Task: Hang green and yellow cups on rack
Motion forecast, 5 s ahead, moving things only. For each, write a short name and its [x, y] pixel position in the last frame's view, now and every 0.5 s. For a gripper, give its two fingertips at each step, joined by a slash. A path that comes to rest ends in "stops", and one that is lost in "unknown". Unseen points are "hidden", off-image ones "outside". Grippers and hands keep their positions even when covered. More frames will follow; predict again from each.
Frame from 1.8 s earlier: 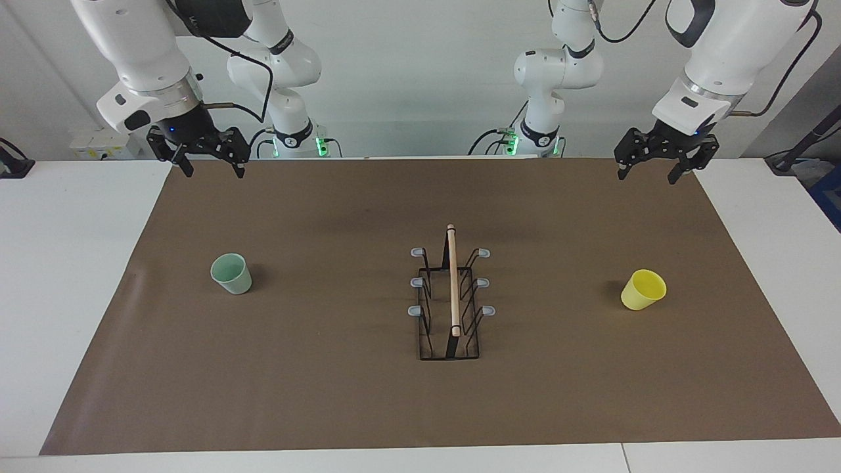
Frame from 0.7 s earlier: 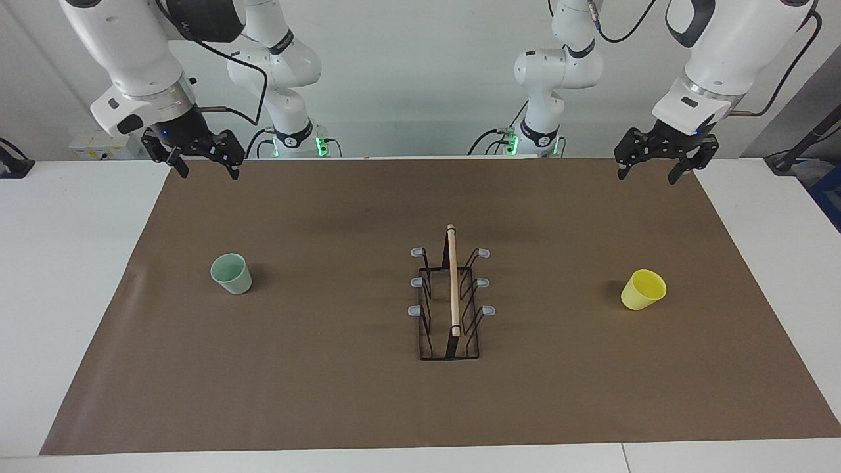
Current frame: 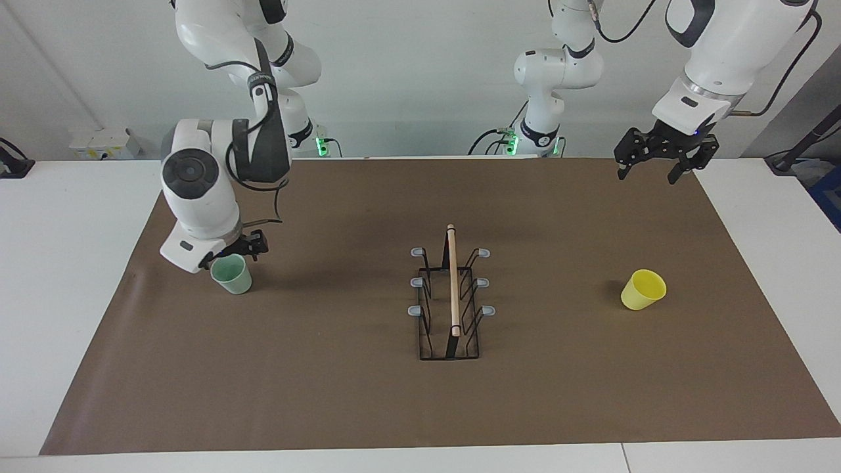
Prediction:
green cup: [231, 273] [231, 273] [231, 273] [231, 273] [231, 273] [231, 273] [231, 273] [231, 274] [230, 274] [235, 272] [246, 255]
robot's right gripper: [209, 264]/[253, 257] [234, 286]/[263, 260] [251, 292]/[260, 259] [251, 294]/[253, 261] [249, 288]/[254, 257] [243, 291]/[248, 261] [234, 298]/[237, 268] [230, 298]/[233, 267] [226, 294]/[228, 272] [230, 294]/[238, 273] [239, 276]/[256, 257]

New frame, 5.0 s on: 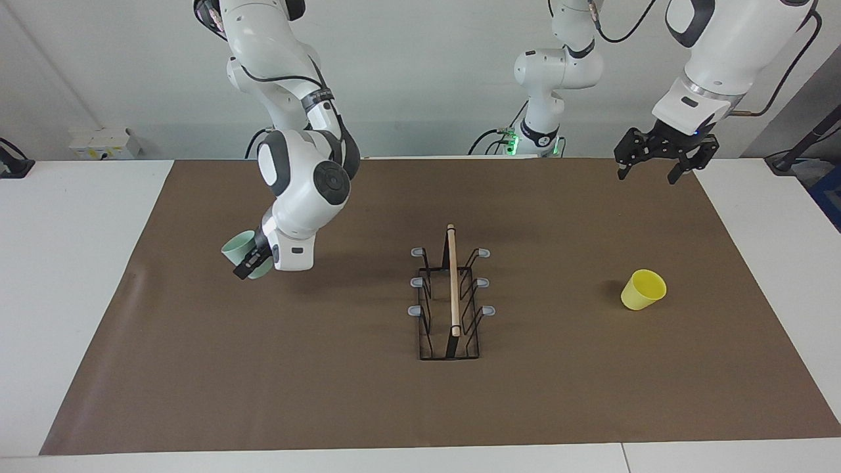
green cup: [247, 254] [272, 251] [290, 245] [328, 225] [372, 214] [392, 205] [396, 210] [400, 221] [413, 228] [420, 230] [422, 234]
robot's left gripper: [624, 175]/[671, 179] [624, 175]/[671, 179] [624, 175]/[671, 179] [624, 175]/[671, 179] [623, 175]/[669, 179] [631, 175]/[678, 177] [667, 216]/[711, 214] [687, 270]/[708, 252] [696, 309]/[693, 278] [704, 310]/[693, 276] [700, 306]/[684, 273]
robot's right gripper: [240, 274]/[257, 255] [262, 263]/[284, 245] [289, 253]/[315, 234] [328, 238]/[353, 215] [365, 238]/[388, 212] [397, 226]/[419, 200] [394, 228]/[416, 203] [403, 243]/[423, 220] [414, 245]/[434, 222] [424, 245]/[442, 222] [423, 251]/[441, 229]

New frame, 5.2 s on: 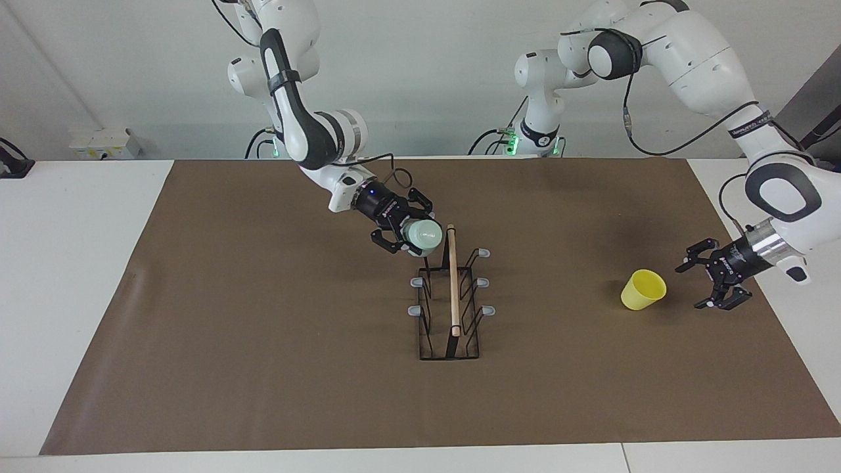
green cup: [422, 235] [427, 246] [427, 248] [421, 260] stops
yellow cup: [643, 289] [643, 289] [643, 289] [642, 290] [640, 293] [645, 295] [673, 292] [668, 276] [603, 247] [566, 241] [533, 249]
robot's left gripper: [699, 303]/[678, 271] [681, 299]/[653, 272] [660, 299]/[628, 276] [660, 309]/[625, 288] [652, 314]/[617, 293] [653, 316]/[624, 299] [685, 313]/[654, 298] [676, 292]/[649, 275] [607, 266]/[597, 250] [562, 262]/[565, 246] [534, 267]/[547, 254]
robot's right gripper: [423, 252]/[441, 230] [428, 262]/[444, 240] [427, 264]/[444, 243] [419, 269]/[442, 240] [397, 257]/[426, 231] [364, 239]/[397, 219] [311, 262]/[342, 248] [269, 276]/[299, 262] [227, 276]/[254, 250] [203, 270]/[237, 243] [186, 265]/[231, 243]

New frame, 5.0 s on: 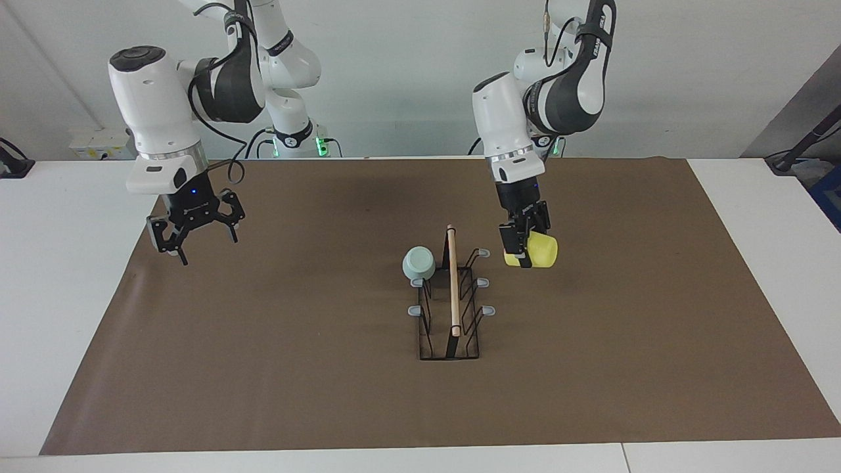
yellow cup: [531, 250] [514, 247] [496, 243] [485, 246] [483, 250] [480, 262] stops
robot's left gripper: [531, 268]/[544, 255] [508, 265]/[527, 253] [491, 261]/[510, 249] [482, 263]/[500, 252] [475, 262]/[500, 246] [492, 266]/[518, 247] [523, 268]/[558, 250] [576, 242]/[616, 236] [611, 210]/[656, 212] [631, 190]/[677, 194] [624, 186]/[669, 189]
robot's right gripper: [186, 263]/[231, 242] [190, 216]/[241, 208] [189, 165]/[239, 165] [182, 162]/[231, 164] [179, 168]/[227, 169] [184, 171]/[233, 170] [185, 170]/[234, 170] [184, 168]/[232, 169] [181, 168]/[229, 169] [177, 169]/[225, 170] [172, 169]/[220, 171]

